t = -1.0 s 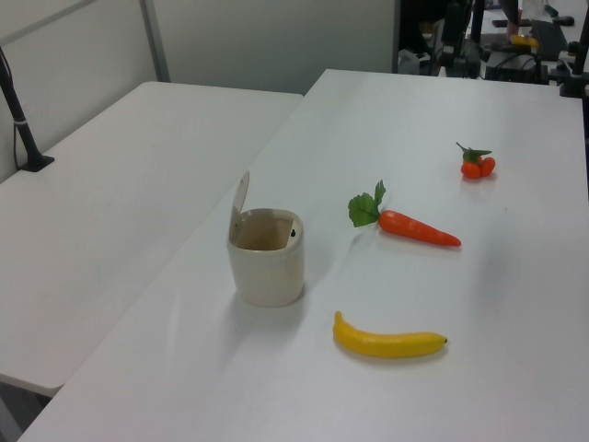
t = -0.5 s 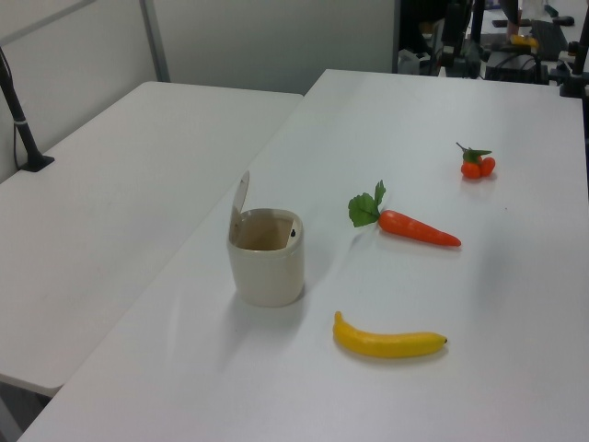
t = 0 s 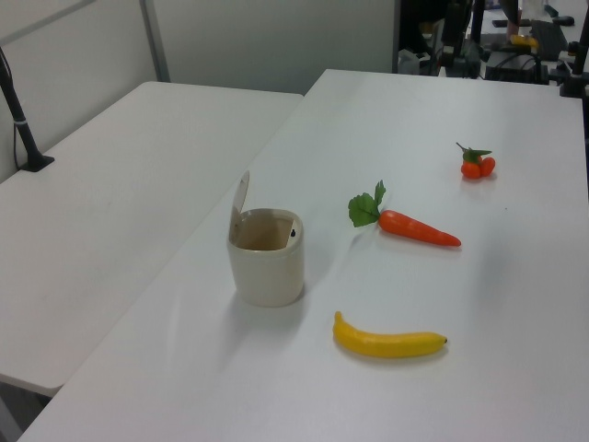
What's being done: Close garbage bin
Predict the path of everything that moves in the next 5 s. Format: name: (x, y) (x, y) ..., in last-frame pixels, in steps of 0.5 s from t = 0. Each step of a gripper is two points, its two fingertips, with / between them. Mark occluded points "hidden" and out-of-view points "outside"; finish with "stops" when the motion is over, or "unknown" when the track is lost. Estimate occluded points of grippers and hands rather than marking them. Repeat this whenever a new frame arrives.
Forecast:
gripper: (454, 54)/(446, 67) (452, 59)/(445, 69) (441, 70)/(441, 70) (412, 79)/(412, 79) (359, 88)/(359, 88) (302, 99)/(302, 99) (264, 124)/(264, 124) (243, 153)/(243, 153) (241, 165)/(241, 165) (242, 175)/(241, 175) (245, 189)/(245, 189)

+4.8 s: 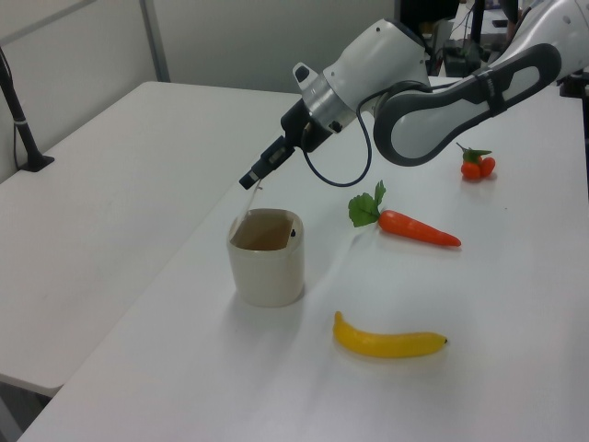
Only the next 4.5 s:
cream garbage bin lid: (246, 209) (253, 217) (261, 225) (264, 229) stops
gripper: (243, 183)/(243, 184) (252, 200)/(252, 200) (263, 215)/(263, 216) (271, 224)/(271, 224) (276, 232)/(276, 232) (277, 231)/(277, 231) (284, 190)/(284, 190) (344, 137)/(344, 138) (436, 76)/(428, 86) (462, 57)/(448, 71)

